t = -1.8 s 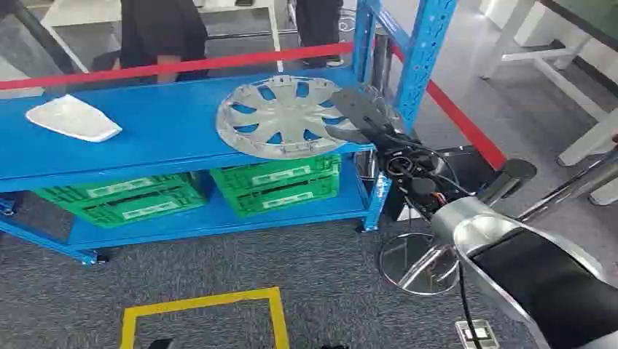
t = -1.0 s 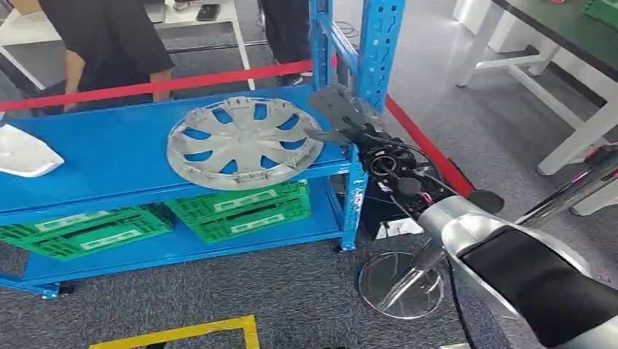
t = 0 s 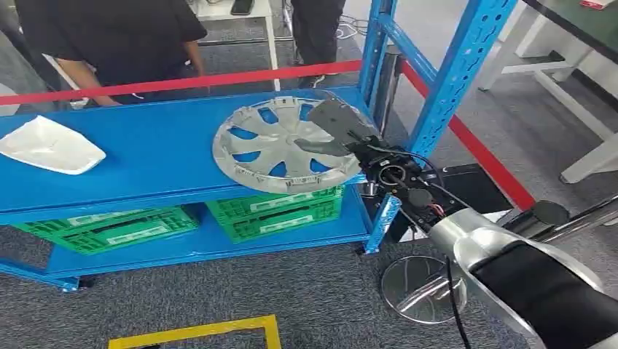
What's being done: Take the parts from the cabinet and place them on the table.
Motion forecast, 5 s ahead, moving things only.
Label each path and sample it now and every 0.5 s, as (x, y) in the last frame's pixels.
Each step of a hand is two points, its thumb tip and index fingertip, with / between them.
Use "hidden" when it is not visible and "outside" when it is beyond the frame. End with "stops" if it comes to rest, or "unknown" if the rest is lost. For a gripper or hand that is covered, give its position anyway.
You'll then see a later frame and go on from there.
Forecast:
white plastic cover: (50, 147) (46, 150) (44, 154) (40, 161) stops
five-fingered robot hand: (295, 143)/(314, 94) (286, 144)/(308, 94) (302, 133)/(316, 87) (307, 146)/(320, 96) (305, 159)/(315, 112) (308, 173)/(313, 128) (313, 184)/(314, 141) (311, 191)/(307, 148) (311, 196)/(304, 156) (311, 196)/(304, 159) (311, 195)/(305, 163)
left hand of person in black shirt: (124, 108)/(118, 114) (162, 84)/(167, 92) (73, 121)/(68, 135) (143, 104)/(139, 114) (159, 99)/(156, 107) (155, 101)/(151, 107) (154, 102)/(150, 108) (160, 101)/(155, 108) (160, 101)/(155, 108) (157, 102)/(152, 108) (154, 102)/(150, 108)
right hand of person in black shirt: (200, 92)/(207, 97) (203, 89)/(211, 96) (196, 93)/(206, 98) (186, 97)/(192, 104) (177, 98)/(181, 105) (174, 99)/(179, 105) (175, 99)/(180, 105) (180, 99)/(184, 105) stops

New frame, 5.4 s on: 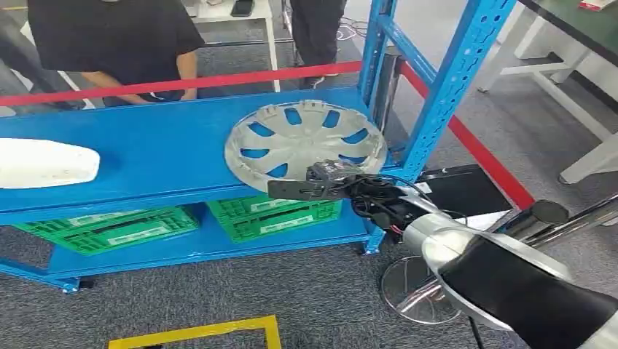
grey plastic hubcap: (305, 148) (319, 148) (320, 148) (321, 147) (323, 131) (334, 101) (343, 83) (296, 64) (227, 60) (163, 72) (98, 131)
five-fingered robot hand: (309, 191)/(308, 171) (305, 190)/(298, 174) (305, 190)/(298, 174) (306, 189)/(299, 173) (308, 176)/(301, 160) (319, 146)/(311, 131) (329, 127)/(319, 112) (305, 119)/(311, 99) (264, 122)/(279, 97) (224, 132)/(235, 107) (169, 182)/(180, 154)

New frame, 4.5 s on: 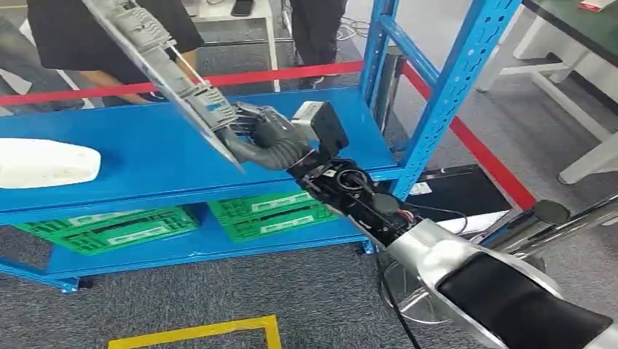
grey plastic hubcap: (159, 72) (94, 135) (59, 178) (40, 210) (35, 225) (32, 231) (28, 233) (25, 247) (22, 252) stops
white plastic cover: (42, 162) (42, 162) (45, 161) (53, 158) (91, 147) (145, 136) (206, 125) (278, 120) (336, 122) (392, 128) (449, 139)
five-fingered robot hand: (221, 133)/(232, 108) (165, 185)/(176, 157) (131, 219)/(141, 186) (109, 242)/(117, 204) (105, 253)/(111, 215) (102, 260)/(108, 221) (99, 264)/(106, 224) (95, 273)/(102, 235) (92, 279)/(99, 240) stops
left hand of person in black shirt: (154, 102)/(150, 108) (154, 102)/(150, 108) (157, 102)/(152, 108) (163, 101)/(158, 108) (204, 96)/(200, 103) (259, 94)/(254, 100) (321, 94)/(315, 99) (380, 97)/(373, 102) (436, 105)/(429, 109) (493, 115)/(486, 119) (525, 122)/(519, 126)
right hand of person in black shirt: (181, 98)/(185, 105) (181, 98)/(185, 105) (183, 98)/(187, 105) (188, 98)/(193, 105) (227, 95)/(231, 102) (278, 95)/(282, 101) (336, 95)/(340, 101) (399, 102)/(402, 108) (459, 113)/(461, 119) (510, 122)/(513, 129) (554, 131)/(558, 140)

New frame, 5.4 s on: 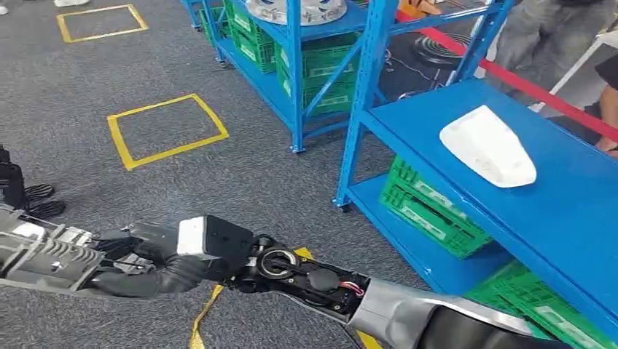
grey plastic hubcap: (21, 251) (32, 235) (42, 219) (48, 214) (57, 204) (63, 200) (62, 201) (59, 207) (52, 218) (44, 220) (42, 220)
white plastic cover: (488, 148) (542, 174) (596, 201) hidden hidden hidden hidden hidden hidden hidden hidden
five-fingered robot hand: (91, 280)/(98, 241) (106, 268)/(113, 230) (122, 257)/(129, 219) (132, 254)/(139, 217) (141, 249)/(148, 213) (148, 247)/(154, 211) (147, 247)/(154, 211) (144, 250)/(151, 213) (138, 256)/(143, 218) (131, 260)/(136, 221) (129, 261)/(134, 222)
hand of person in grey shirt: outside outside outside outside outside outside (63, 53)/(58, 64) (138, 35)/(133, 46) (221, 24)/(215, 34) (308, 23)/(301, 31) (382, 26)/(375, 34)

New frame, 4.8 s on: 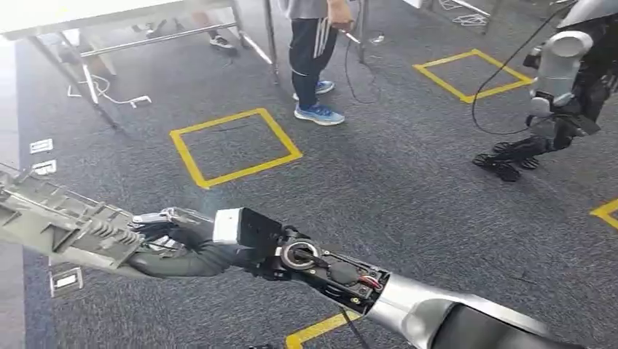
grey plastic hubcap: (41, 218) (43, 223) (47, 219) (51, 215) (55, 211) (59, 208) (64, 205) (61, 210) (58, 212) stops
five-fingered robot hand: (127, 260)/(133, 221) (130, 263)/(135, 224) (134, 259)/(139, 220) (138, 255)/(143, 216) (142, 252)/(148, 214) (147, 251)/(153, 213) (152, 250)/(157, 212) (148, 252)/(154, 214) (144, 253)/(150, 215) stops
hand of person in grey shirt: (353, 23)/(347, 31) (426, 31)/(418, 38) (438, 33)/(430, 39) (450, 35)/(442, 41) (456, 35)/(448, 42) (453, 32)/(444, 40) (449, 29)/(440, 38) (446, 43)/(437, 51) (452, 48)/(442, 56) (446, 49)/(437, 57) (454, 52)/(445, 60)

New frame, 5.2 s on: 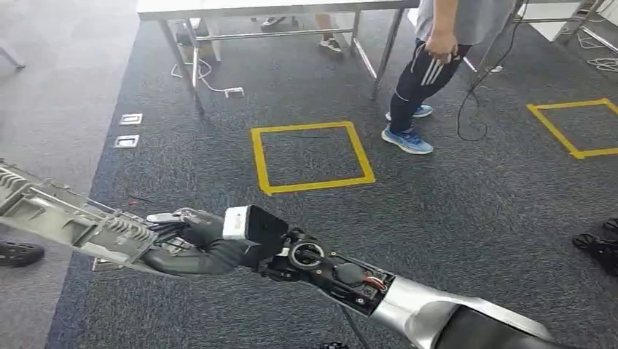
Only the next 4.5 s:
grey plastic hubcap: (56, 215) (54, 214) (53, 217) (56, 213) (70, 203) (85, 194) (85, 190) (85, 187) (85, 187) (85, 192)
five-fingered robot hand: (142, 256)/(148, 218) (141, 255)/(145, 216) (139, 257)/(144, 218) (142, 254)/(147, 216) (154, 248)/(160, 212) (167, 241)/(174, 207) stops
hand of person in grey shirt: (457, 53)/(448, 61) (454, 51)/(445, 58) (464, 58)/(455, 66) (476, 65)/(467, 74) (488, 73)/(477, 82) (499, 81)/(488, 90) (487, 79)/(476, 87) (474, 76)/(464, 85) (471, 85)/(460, 94) (484, 115)/(472, 123)

